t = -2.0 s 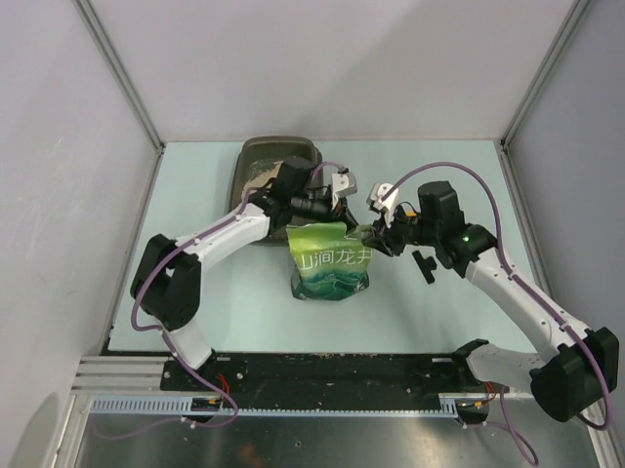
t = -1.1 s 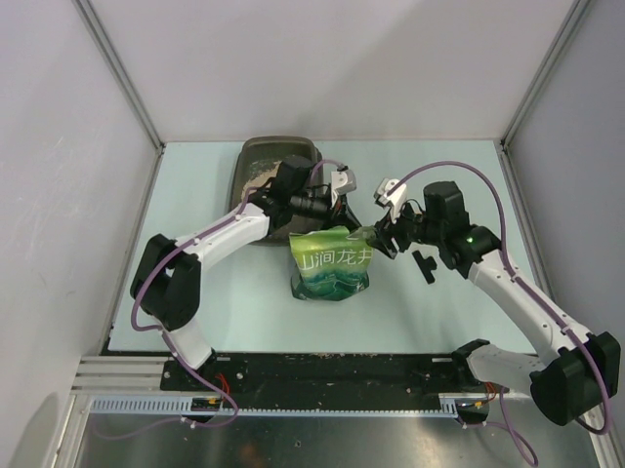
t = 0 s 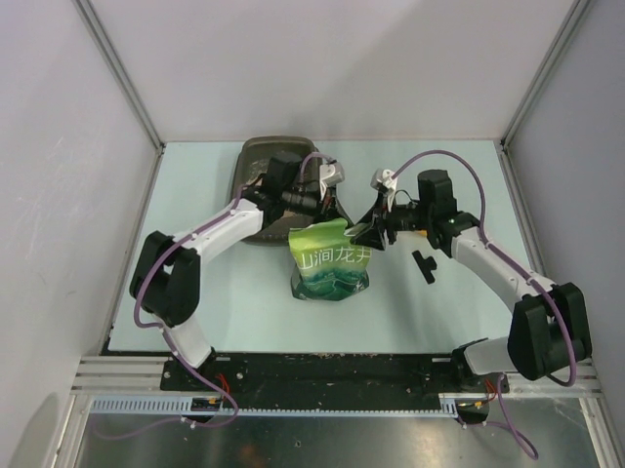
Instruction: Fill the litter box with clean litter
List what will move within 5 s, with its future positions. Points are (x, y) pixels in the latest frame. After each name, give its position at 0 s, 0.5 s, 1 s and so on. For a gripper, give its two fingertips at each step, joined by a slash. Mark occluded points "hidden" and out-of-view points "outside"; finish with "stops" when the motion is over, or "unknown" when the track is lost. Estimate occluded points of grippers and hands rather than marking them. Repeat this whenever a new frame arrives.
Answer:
robot's left gripper: (354, 227)/(354, 227) (344, 219)/(344, 222) (279, 206)/(287, 218) (267, 233)/(274, 246) (301, 235)/(304, 250) (315, 241)/(316, 247) (307, 233)/(307, 234) (307, 240)/(308, 244) (312, 249)/(312, 249) (310, 252)/(310, 252) (307, 245)/(307, 245)
robot's right gripper: (350, 241)/(353, 228) (354, 241)/(356, 232) (355, 240)/(356, 237) (355, 239)/(355, 239) (358, 240)/(358, 240) (356, 239)/(357, 236) (345, 242)/(346, 237) (349, 239)/(349, 238) (349, 240)/(349, 240) (350, 246)/(350, 246) (356, 241)/(356, 241)

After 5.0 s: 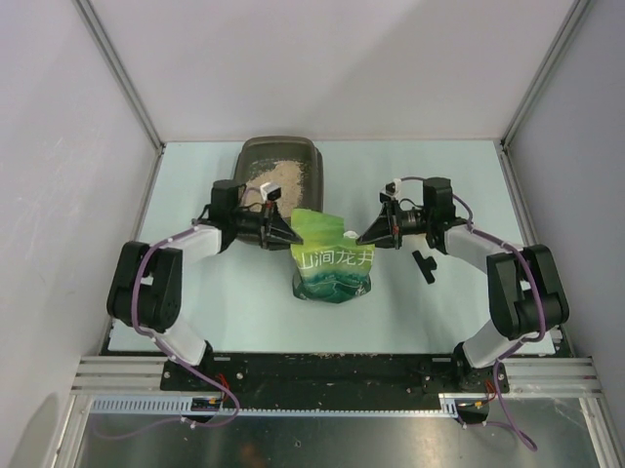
robot's left gripper: (303, 244)/(303, 242) (275, 200)/(282, 208) (322, 219)/(324, 240) (336, 232)/(335, 248) (334, 241)/(334, 241) (333, 243)/(333, 243) (332, 243)/(332, 243) (330, 243)/(330, 243) stops
robot's right gripper: (357, 242)/(357, 242) (358, 236)/(358, 236) (360, 235)/(360, 235) (360, 235)/(360, 235) (373, 216)/(373, 218) (354, 243)/(357, 225) (353, 251)/(354, 230) (353, 250)/(353, 234) (357, 253)/(358, 235) (357, 254)/(356, 234) (352, 252)/(351, 236)

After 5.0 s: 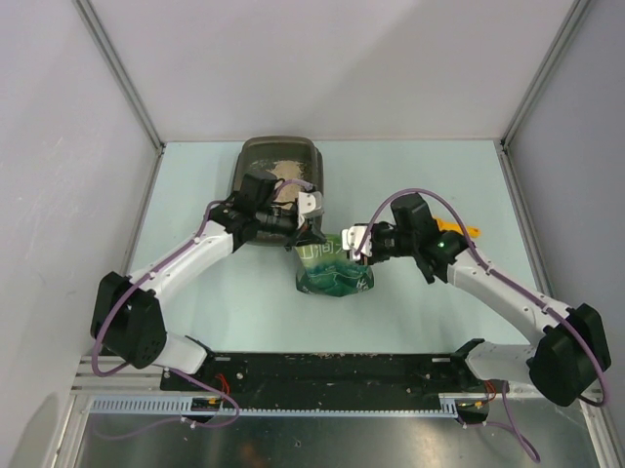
robot's left gripper: (326, 240)/(326, 240) (317, 238)/(317, 244) (308, 245)/(308, 245) (322, 242)/(322, 249) (337, 245)/(337, 245) (337, 245)/(337, 245) (337, 240)/(337, 240) (325, 240)/(325, 242) (315, 242)/(316, 248) (350, 238)/(350, 245) (356, 240)/(356, 240)
robot's right gripper: (352, 251)/(351, 237) (355, 244)/(355, 242) (356, 239)/(356, 238) (352, 241)/(352, 241) (355, 241)/(356, 238) (337, 242)/(338, 240) (359, 237)/(360, 234) (364, 238)/(364, 238) (364, 239)/(364, 239) (365, 238)/(365, 238) (381, 230)/(387, 223)

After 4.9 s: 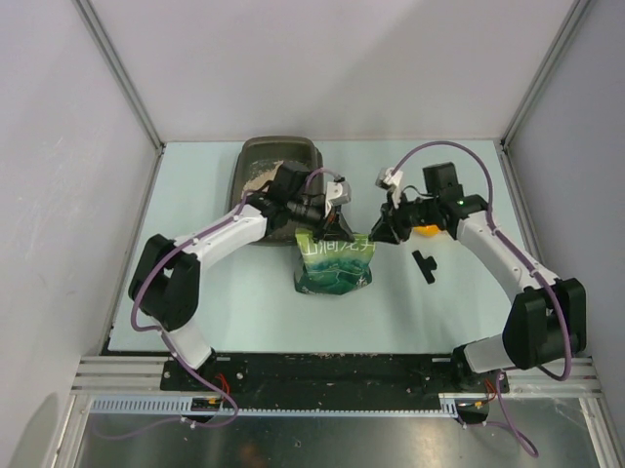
black bag clip: (425, 266) (425, 266) (425, 266) (423, 266) (415, 261) (394, 251) (383, 247) (376, 243) stops
robot's right gripper: (370, 237)/(372, 231) (436, 249)/(445, 247) (439, 269)/(447, 269) (431, 269)/(435, 270) (429, 263)/(429, 263) (403, 251)/(403, 251) (389, 246)/(389, 246) (383, 244)/(383, 244) (393, 251)/(399, 235) (383, 254)/(388, 239) (378, 249)/(380, 242)

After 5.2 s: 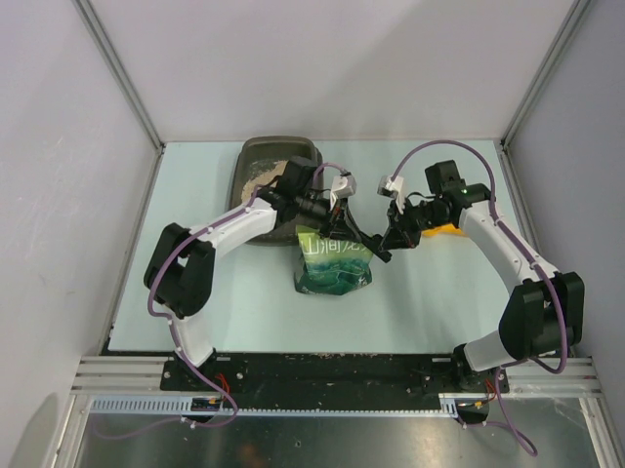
black bag clip: (376, 247) (387, 244) (395, 241) (393, 239) (382, 238) (370, 237) (362, 238) (358, 239) stops
robot's left gripper: (363, 239)/(363, 240) (362, 238)/(362, 238) (363, 238)/(363, 238) (363, 239)/(363, 239) (343, 231)/(343, 236) (330, 237)/(330, 237) (327, 232)/(327, 236) (318, 233)/(318, 233) (318, 234)/(318, 234) (318, 233)/(318, 233) (307, 214)/(311, 231)
robot's right gripper: (379, 246)/(380, 245) (402, 230)/(402, 229) (403, 242)/(403, 241) (398, 240)/(398, 238) (388, 237)/(388, 236) (375, 236)/(375, 235) (367, 237)/(366, 236) (361, 237)/(361, 236) (360, 238)/(360, 237) (359, 241)/(359, 235) (362, 232)/(369, 207)

